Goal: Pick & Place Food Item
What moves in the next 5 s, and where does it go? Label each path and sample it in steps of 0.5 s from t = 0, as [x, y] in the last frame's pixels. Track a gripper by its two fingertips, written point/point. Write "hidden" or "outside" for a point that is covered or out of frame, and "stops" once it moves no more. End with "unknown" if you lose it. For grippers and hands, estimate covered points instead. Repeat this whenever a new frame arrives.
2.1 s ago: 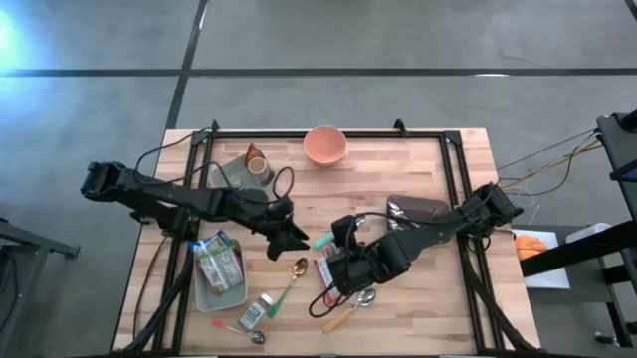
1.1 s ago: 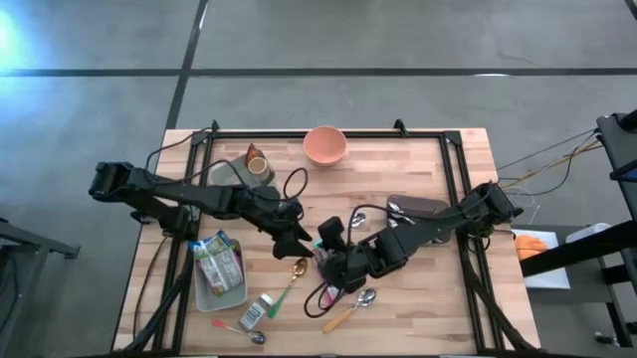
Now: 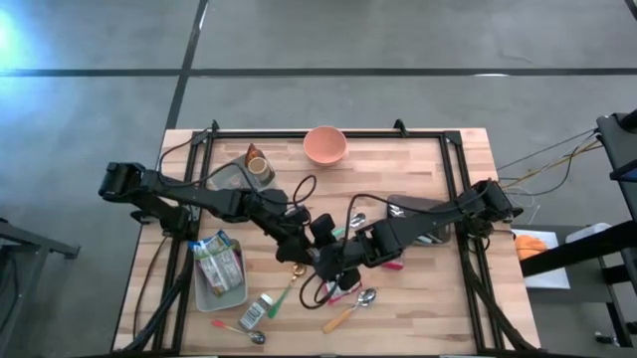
small clear spice jar: [315, 256] [315, 256] [315, 255] [314, 253] [309, 248] [303, 246] [292, 229] [276, 201] [266, 189] [264, 192] [265, 196]
robot's left gripper: [316, 254]/[315, 266] [315, 258]/[314, 266] [315, 259]/[314, 265] [315, 259]/[314, 265] [310, 251]/[309, 258] [306, 249]/[305, 257] [295, 230]/[295, 239] [278, 194]/[279, 205] [269, 186]/[270, 197] [263, 181]/[263, 193] [271, 192]/[269, 205]
robot's right gripper: [317, 258]/[311, 247] [316, 258]/[310, 247] [315, 262]/[307, 243] [314, 256]/[309, 242] [310, 253]/[307, 239] [306, 254]/[302, 229] [305, 236]/[306, 209] [304, 235]/[311, 207] [291, 220]/[307, 199] [283, 227]/[299, 206] [305, 240]/[309, 211]

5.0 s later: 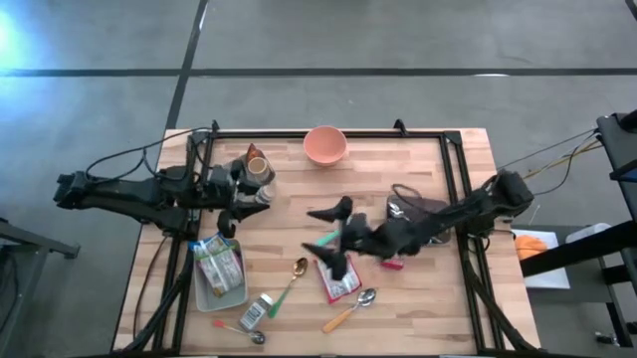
small clear spice jar: [264, 196] [287, 204] [302, 212] [305, 214] [306, 214] [305, 217] [304, 222] stops
robot's left gripper: [271, 192]/[269, 205] [294, 199]/[292, 213] [310, 207]/[306, 222] [314, 209]/[310, 224] [313, 211]/[309, 226] [313, 212]/[309, 227] [312, 219]/[306, 234] [312, 219]/[306, 234] [312, 219]/[306, 234] [312, 219]/[305, 235] [314, 219]/[303, 243]
robot's right gripper: [301, 242]/[306, 213] [302, 226]/[308, 197] [301, 222]/[307, 193] [301, 221]/[307, 192] [302, 215]/[305, 198] [301, 219]/[303, 201] [300, 225]/[300, 207] stops

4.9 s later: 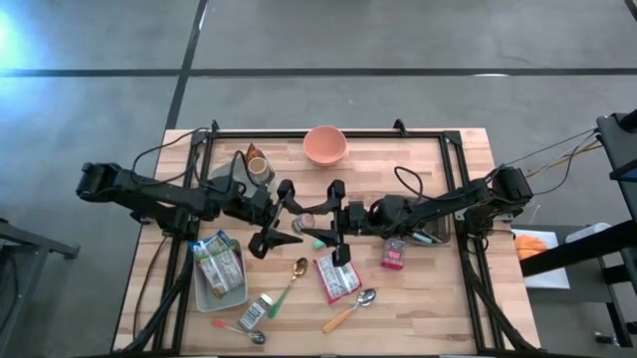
robot's left gripper: [314, 218]/[303, 242] [312, 225]/[302, 247] [310, 225]/[301, 248] [310, 224]/[301, 247] [310, 225]/[301, 247] [308, 230]/[302, 244] [308, 230]/[302, 243] [309, 227]/[304, 240] [310, 222]/[306, 235] stops
robot's right gripper: [299, 225]/[299, 211] [296, 227]/[296, 213] [295, 231]/[294, 217] [295, 232]/[294, 217] [294, 232]/[293, 218] [294, 232]/[293, 218] [295, 240]/[293, 211] [292, 232]/[294, 203] [284, 229]/[287, 205] stops

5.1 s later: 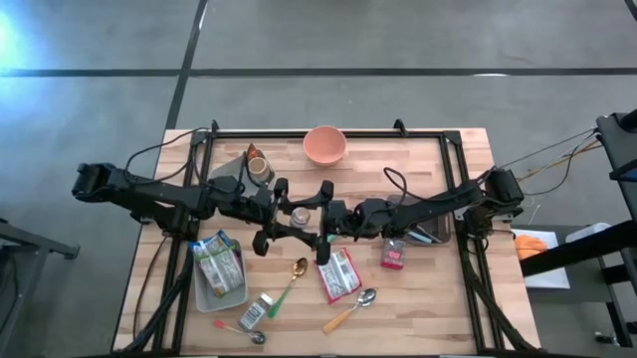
small clear spice jar: [300, 218] [295, 217] [295, 218] [295, 219] [295, 221] [295, 221] [295, 219] [295, 224] [301, 222] [309, 217] [314, 213]
robot's left gripper: [309, 219]/[304, 233] [304, 218]/[300, 232] [305, 219]/[300, 233] [305, 220]/[301, 234] [305, 221]/[301, 235] [305, 220]/[301, 235] [306, 217]/[300, 236] [305, 218]/[297, 241] [297, 206]/[300, 224] [286, 201]/[296, 213] [297, 202]/[308, 213]
robot's right gripper: [285, 228]/[288, 204] [290, 228]/[293, 204] [290, 229]/[293, 205] [290, 230]/[293, 206] [291, 225]/[292, 211] [290, 227]/[291, 210] [290, 225]/[291, 211] [290, 232]/[291, 218] [295, 235]/[296, 221] [301, 220]/[304, 208] [306, 218]/[308, 205]

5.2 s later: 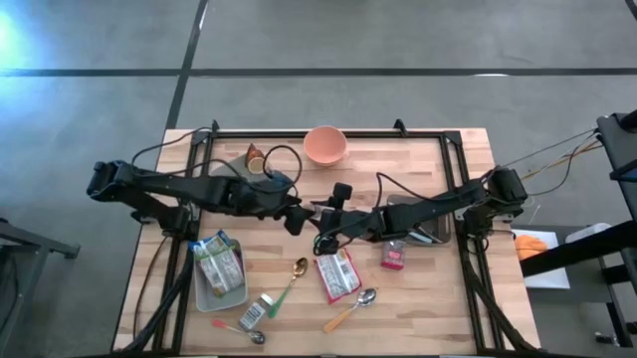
small clear spice jar: [317, 212] [317, 212] [317, 211] [315, 211] [300, 207] [268, 189] [244, 169] [238, 169] [236, 175] [235, 181] [234, 185]
robot's left gripper: [301, 201]/[314, 213] [309, 206]/[323, 218] [313, 207]/[320, 214] [313, 208]/[320, 215] [307, 208]/[314, 215] [256, 191]/[264, 199] [224, 164]/[234, 170] [221, 170]/[230, 176] [223, 184]/[232, 189] [227, 189]/[236, 194] [229, 192]/[237, 197]
robot's right gripper: [307, 216]/[311, 203] [308, 216]/[312, 204] [309, 219]/[312, 207] [308, 219]/[312, 207] [307, 221]/[315, 197] [319, 221]/[329, 198] [321, 227]/[331, 204] [324, 230]/[333, 206] stops

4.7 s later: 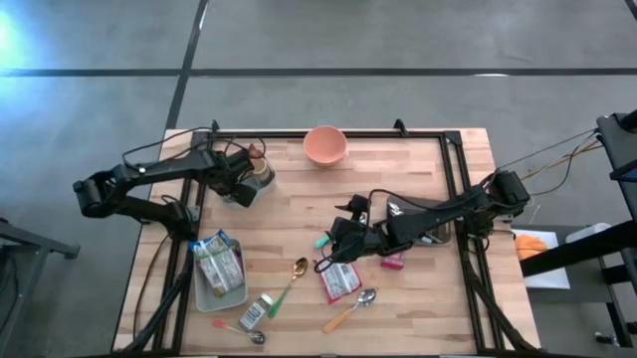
white-capped spice bottle: [255, 312] [255, 312] [255, 312] [255, 312] [255, 312] [255, 312] [255, 312] [255, 312] [255, 312] [248, 308] [242, 304]
robot's left gripper: [229, 190]/[237, 195] [229, 194]/[237, 199] [228, 194]/[239, 199] [228, 195]/[240, 200] [226, 189]/[239, 196] [240, 205]/[250, 215] [269, 240]/[277, 253] [283, 267]/[291, 281] [283, 276]/[291, 290] [288, 281]/[289, 283] [292, 280]/[292, 280]
robot's right gripper: [326, 230]/[335, 207] [326, 230]/[335, 207] [326, 230]/[335, 207] [326, 230]/[335, 207] [327, 233]/[335, 209] [329, 233]/[338, 210] [349, 218]/[359, 195] [353, 220]/[364, 199] [354, 226]/[364, 204] stops

